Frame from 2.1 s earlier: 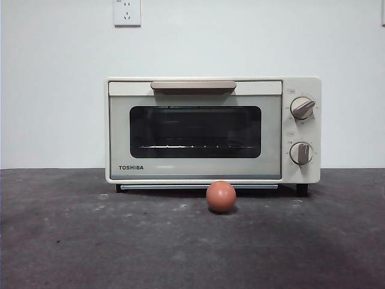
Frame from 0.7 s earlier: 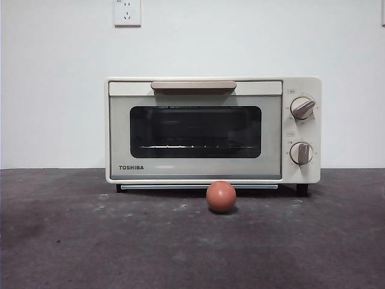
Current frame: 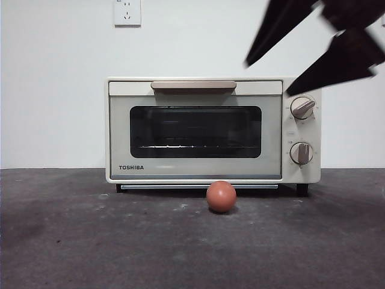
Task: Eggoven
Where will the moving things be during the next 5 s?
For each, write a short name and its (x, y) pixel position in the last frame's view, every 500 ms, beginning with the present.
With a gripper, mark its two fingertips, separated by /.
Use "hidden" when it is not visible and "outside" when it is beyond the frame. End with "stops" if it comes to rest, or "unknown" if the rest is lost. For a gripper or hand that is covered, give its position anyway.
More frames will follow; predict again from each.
brown egg: (221, 196) (221, 196) (221, 196) (221, 196) (225, 169) (232, 122) (303, 13) hidden hidden hidden hidden
oven door with glass window: (196, 130) (196, 130) (196, 130) (196, 130) (196, 130) (196, 130) (196, 130) (196, 130) (196, 130) (196, 130) (195, 153)
left gripper: outside outside outside outside outside (33, 13)/(37, 6) (118, 32)/(121, 27) (162, 54)/(165, 50) (177, 78)/(180, 75) (192, 85)/(195, 82) (212, 106)/(216, 103)
right gripper: (246, 66)/(287, 94) (201, 148)/(245, 160) (196, 190)/(238, 192) (198, 198)/(238, 200) (205, 179)/(241, 179) (212, 131)/(247, 130) (275, 24)/(309, 34) outside outside outside outside

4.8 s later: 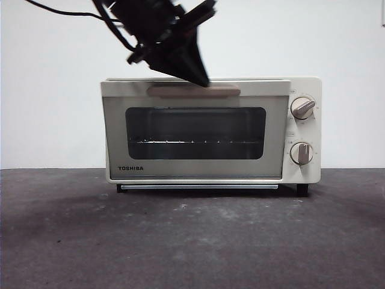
brown egg: hidden hidden (302, 5) (234, 99) (229, 133) (223, 139) (229, 141) stops
oven door with glass window: (196, 129) (195, 193) (195, 190) stops
left gripper: (206, 87)/(209, 83) (220, 138)/(226, 135) (165, 34)/(171, 29) (45, 2)/(49, 1) outside outside outside outside (39, 22)/(44, 18) (62, 138)/(66, 133) (77, 201)/(81, 197)
right gripper: outside outside (274, 11)/(306, 22) (214, 105)/(247, 107) (211, 140)/(241, 140) (205, 144)/(234, 148) (205, 142)/(239, 146) (205, 129)/(237, 133) (222, 40)/(255, 54) outside outside

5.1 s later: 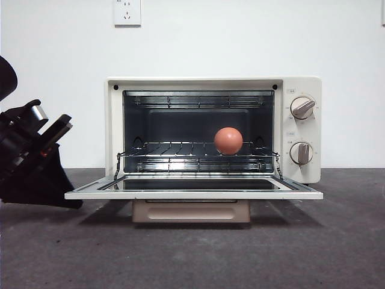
brown egg: (229, 141) (229, 138) (226, 131) (224, 135) stops
oven door with glass window: (195, 190) (196, 181) (196, 136) (196, 130) stops
left gripper: (79, 208)/(82, 203) (91, 201)/(95, 195) (111, 139)/(114, 135) (113, 103)/(115, 99) (91, 74)/(94, 69) (49, 25)/(53, 19) (38, 21)/(42, 15) (38, 21)/(42, 14) (30, 16)/(34, 9) outside outside
right gripper: outside outside outside outside outside (309, 5)/(319, 12) (292, 22)/(297, 28) stops

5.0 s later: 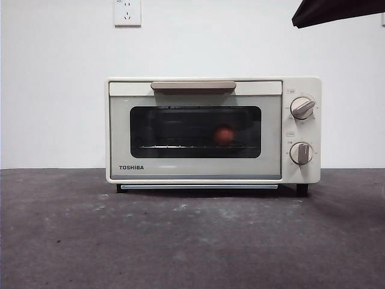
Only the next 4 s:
right gripper: (292, 22)/(297, 28) (292, 22)/(297, 28) (292, 21)/(297, 28) (292, 21)/(297, 28) (361, 14)/(367, 21) outside outside outside outside

